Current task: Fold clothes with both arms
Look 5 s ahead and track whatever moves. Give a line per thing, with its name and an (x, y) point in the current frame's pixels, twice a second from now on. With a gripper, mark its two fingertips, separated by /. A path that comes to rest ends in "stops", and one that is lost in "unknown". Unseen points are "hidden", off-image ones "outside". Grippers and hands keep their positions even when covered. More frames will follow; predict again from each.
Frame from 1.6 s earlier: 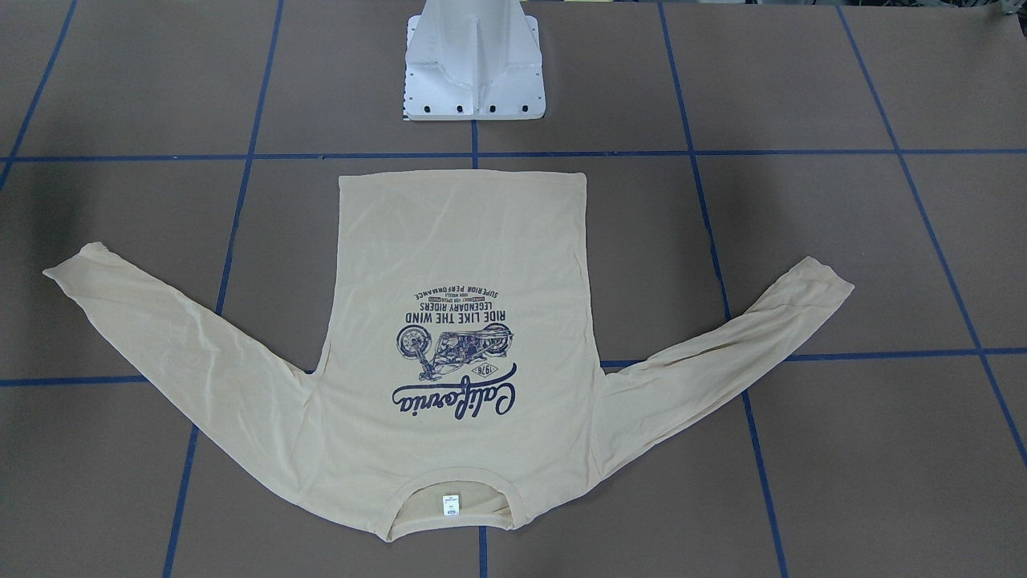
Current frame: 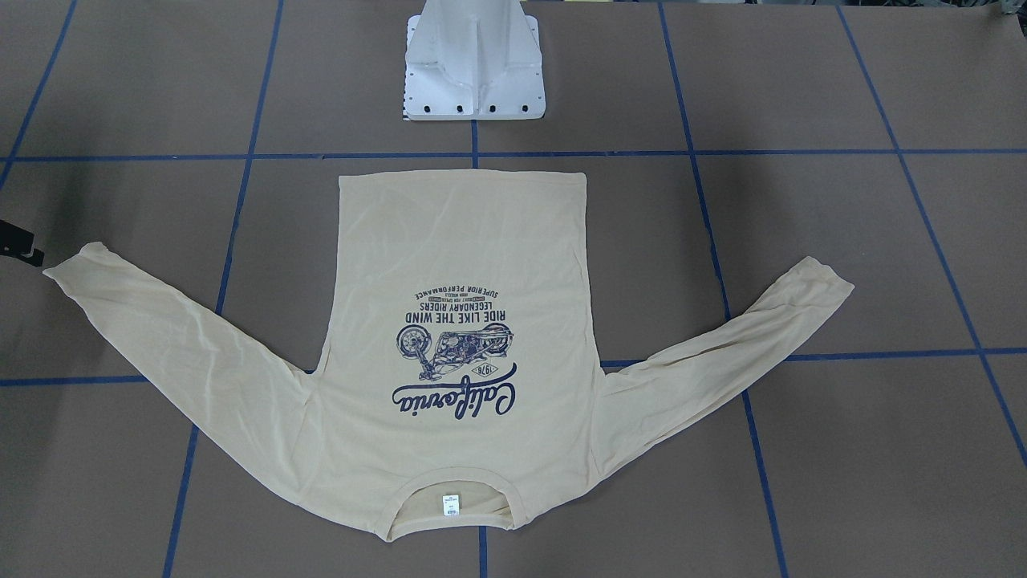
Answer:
cream long-sleeve shirt: (452, 363) (452, 363) (452, 363) (457, 365) (464, 367) (472, 366) (482, 364) stops
robot's left gripper: outside outside outside outside outside outside outside outside outside/(971, 220) (947, 262)/(901, 239) (896, 275)/(859, 258)
robot's right gripper: (41, 262)/outside (69, 263)/(16, 270) (73, 269)/(40, 273) (73, 268)/(73, 269) (211, 321)/(211, 321) (444, 370)/(444, 370) (578, 370)/(577, 370) (635, 386)/(608, 381) (632, 348)/(568, 331) (447, 300)/(391, 290) (356, 292)/(304, 284)

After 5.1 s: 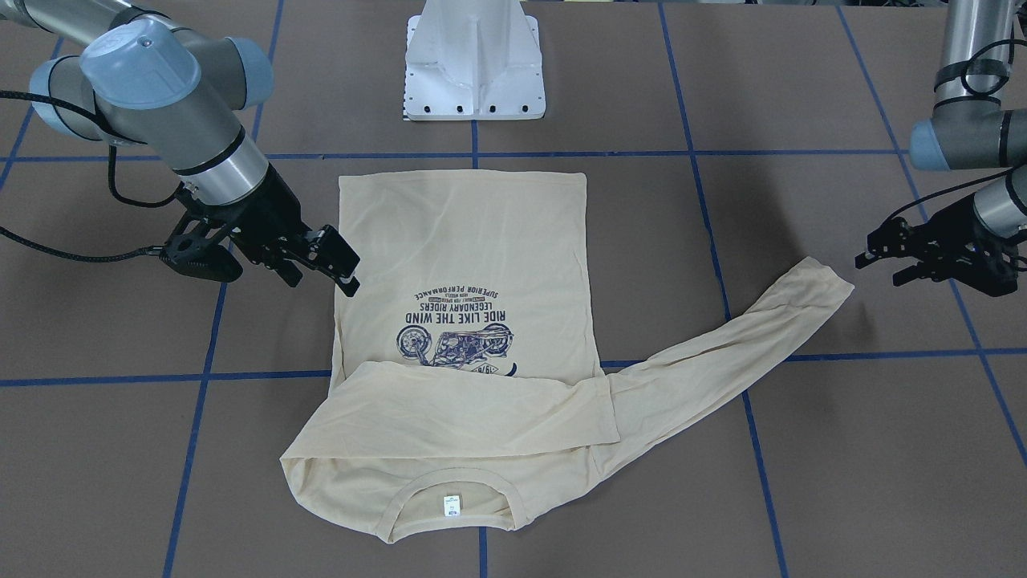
cream long-sleeve shirt: (485, 363) (485, 363) (485, 363) (485, 363) (485, 363) (483, 363) (476, 360) (468, 356) stops
robot's left gripper: (891, 281)/(856, 264) (873, 288)/(845, 274) (861, 290)/(836, 278) (857, 290)/(837, 280) (841, 286)/(841, 286) (798, 293)/(798, 292) (652, 295)/(652, 295) (461, 302)/(461, 302) (366, 308)/(366, 308) (332, 322)/(331, 322) (347, 316)/(296, 312)
robot's right gripper: (353, 293)/(300, 284) (348, 298)/(295, 289) (349, 298)/(297, 289) (351, 298)/(299, 288) (349, 297)/(297, 287) (303, 300)/(249, 293) (211, 312)/(154, 309) (152, 319)/(92, 316) (135, 332)/(76, 331) (133, 333)/(76, 334) (188, 312)/(139, 308)

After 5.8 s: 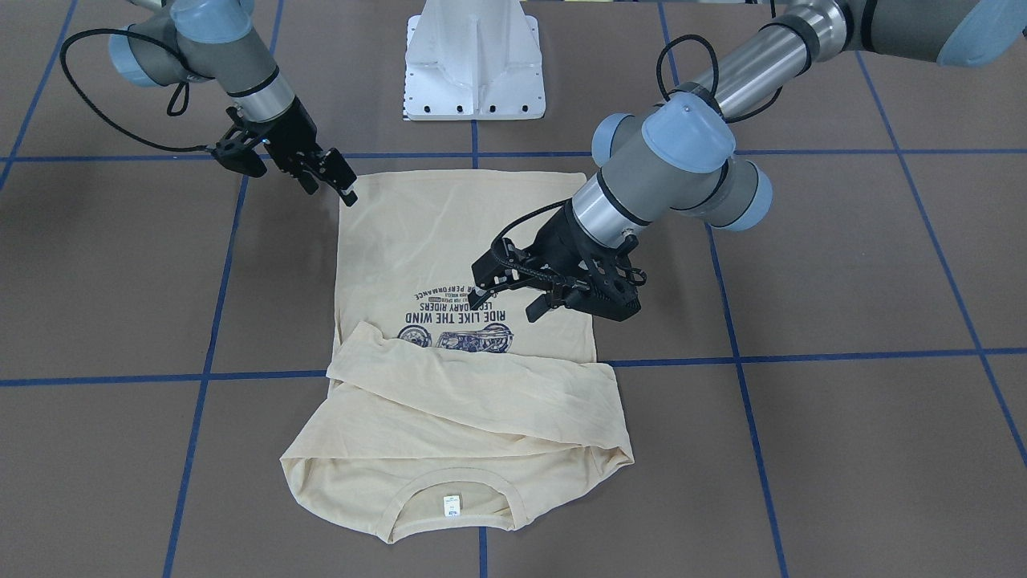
robot's left gripper: (526, 318)/(473, 305) (531, 319)/(478, 306) (534, 320)/(481, 308) (535, 321)/(483, 309) (549, 317)/(499, 307) (586, 251)/(541, 249) (596, 185)/(559, 188) (586, 170)/(556, 175) (587, 173)/(560, 179) (582, 175)/(564, 180) (571, 174)/(570, 174)
robot's right gripper: (353, 203)/(317, 192) (361, 188)/(332, 175) (360, 187)/(334, 174) (354, 182)/(343, 176) (342, 171)/(342, 171) stops

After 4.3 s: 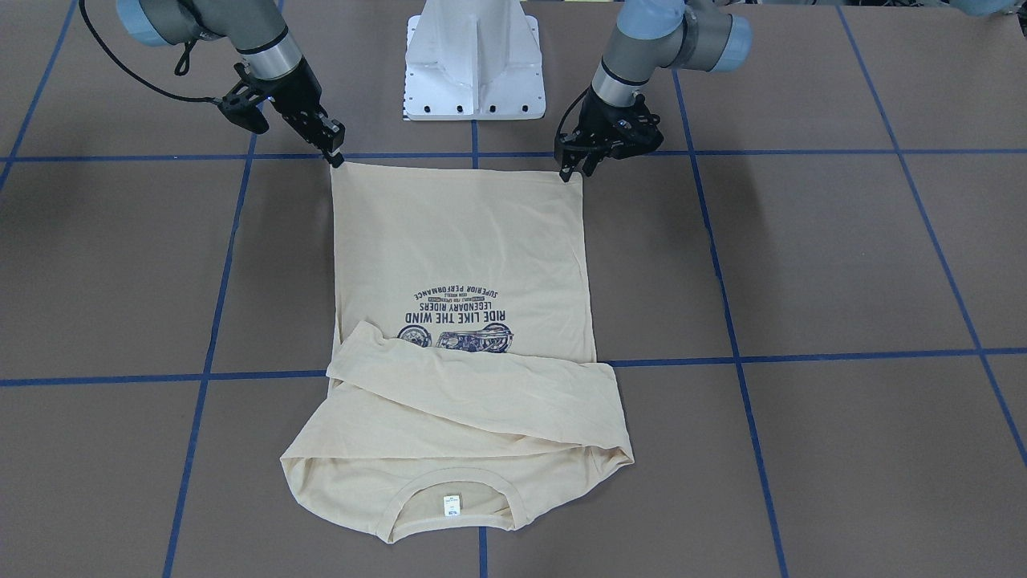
cream long-sleeve shirt: (461, 352) (461, 351) (460, 343) (459, 316) (461, 276) (462, 302) (463, 327) (465, 336) stops
robot's left gripper: (585, 175)/(562, 180) (577, 175)/(567, 178) (571, 165)/(570, 165) (561, 116)/(561, 116) (549, 74)/(549, 74) (554, 92)/(553, 92) (583, 206)/(583, 206) (620, 280)/(619, 280) (615, 337)/(615, 337) (618, 369)/(618, 369) (619, 381)/(618, 381)
robot's right gripper: (339, 166)/(338, 165) (339, 166)/(338, 165) (339, 164)/(338, 164) (327, 136)/(326, 136) (327, 96)/(326, 96) (313, 134)/(313, 134) (301, 242)/(300, 242) (304, 332)/(303, 332) (322, 395)/(321, 395) (321, 413)/(320, 412) (327, 420)/(324, 419)

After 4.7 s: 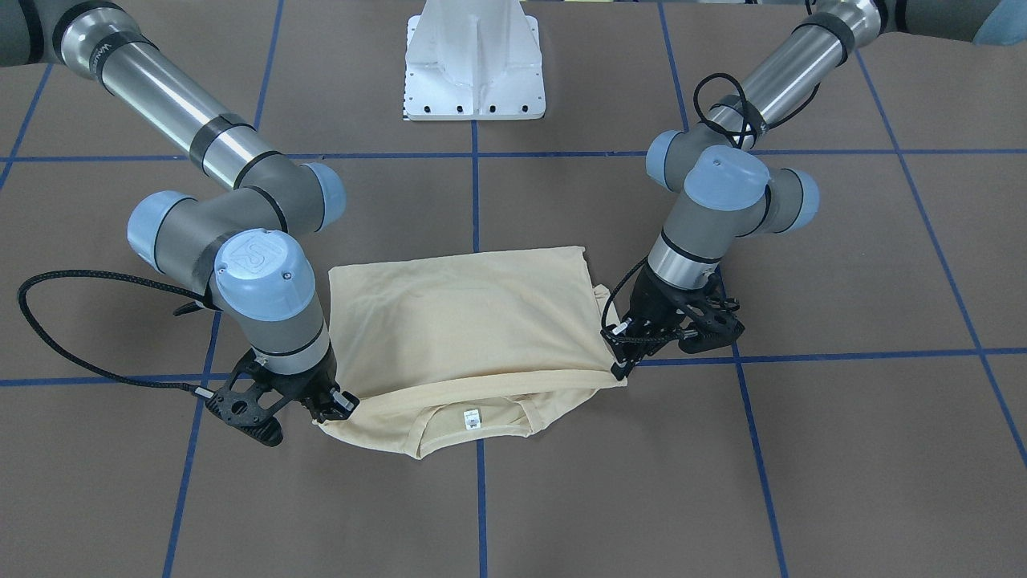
cream long-sleeve shirt: (467, 344) (467, 344) (467, 344) (467, 344) (467, 344) (467, 344) (467, 344) (467, 344) (444, 309) (418, 269) (407, 254)
robot's left gripper: (618, 376)/(617, 376) (621, 382)/(619, 383) (646, 388)/(629, 390) (665, 365)/(647, 366) (679, 365)/(662, 365) (683, 365)/(666, 366) (683, 364)/(666, 365) (682, 363)/(665, 364) (677, 358)/(659, 359) (655, 329)/(637, 329) (619, 290)/(600, 289)
robot's right gripper: (323, 416)/(322, 416) (332, 425)/(320, 418) (349, 416)/(310, 394) (348, 303)/(318, 282) (355, 275)/(333, 254) (353, 278)/(332, 258) (351, 279)/(334, 261) (345, 268)/(345, 267) (342, 235)/(342, 234) (344, 151)/(344, 151) (339, 115)/(335, 113)

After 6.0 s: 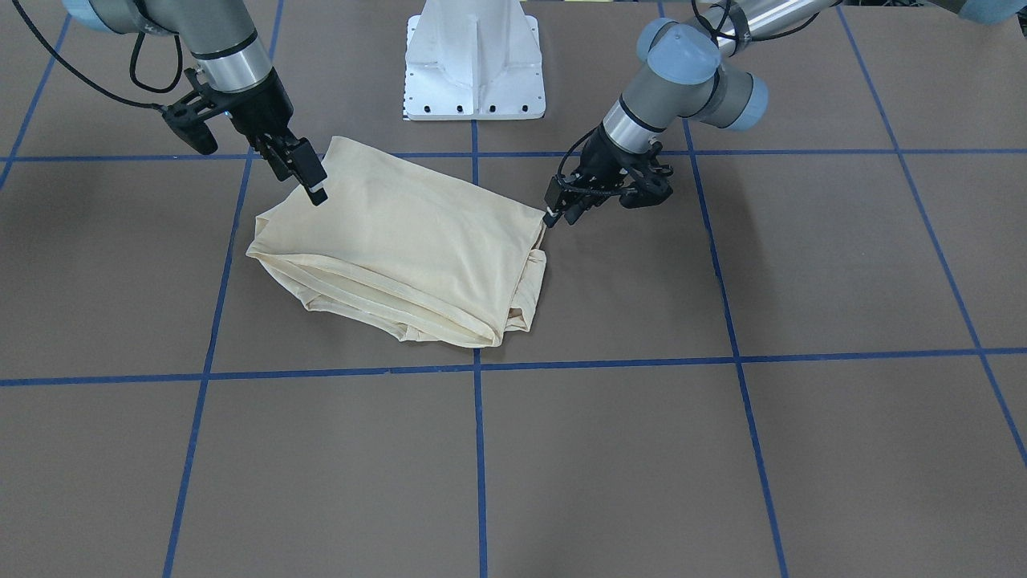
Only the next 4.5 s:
cream long-sleeve shirt: (404, 254) (404, 254) (405, 254) (406, 255) (430, 274) (471, 306) (484, 320) stops
robot's left gripper: (567, 223)/(547, 226) (553, 217)/(532, 220) (549, 221)/(533, 224) (544, 227)/(543, 227) (573, 268)/(573, 268) (586, 388)/(586, 388) (587, 444)/(579, 445) (601, 431)/(574, 433) stops
robot's right gripper: (321, 202)/(288, 180) (319, 233)/(285, 210) (319, 239)/(284, 216) (319, 242)/(284, 218) (319, 244)/(284, 220) (330, 246)/(295, 222) (368, 258)/(332, 235) (420, 256)/(387, 232) (438, 242)/(406, 217) (439, 233)/(408, 211)

